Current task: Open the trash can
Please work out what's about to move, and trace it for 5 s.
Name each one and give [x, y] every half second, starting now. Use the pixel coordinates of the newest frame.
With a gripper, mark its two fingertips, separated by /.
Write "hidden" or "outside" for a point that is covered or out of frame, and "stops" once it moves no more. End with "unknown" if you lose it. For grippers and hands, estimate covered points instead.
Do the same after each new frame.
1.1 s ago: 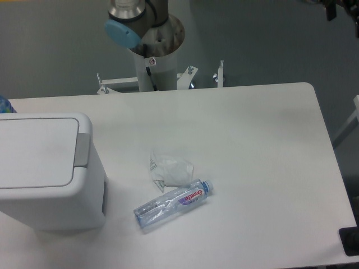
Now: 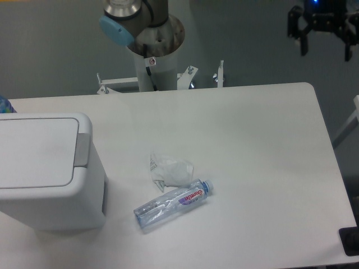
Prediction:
gripper: [350, 57]/[308, 53] [318, 72]/[272, 76] [299, 84]/[251, 88] [236, 115]/[192, 117] [180, 136]/[138, 134] [154, 143]/[112, 140] [135, 152]/[93, 147] [131, 156]/[89, 151] [127, 160]/[85, 155] stops

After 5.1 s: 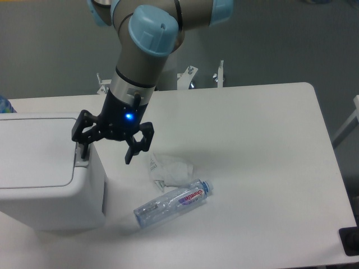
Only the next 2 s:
gripper: [126, 161]/[85, 156] [126, 162]/[85, 157] [126, 161]/[83, 155] [153, 155]/[106, 150] [264, 128]/[216, 132]

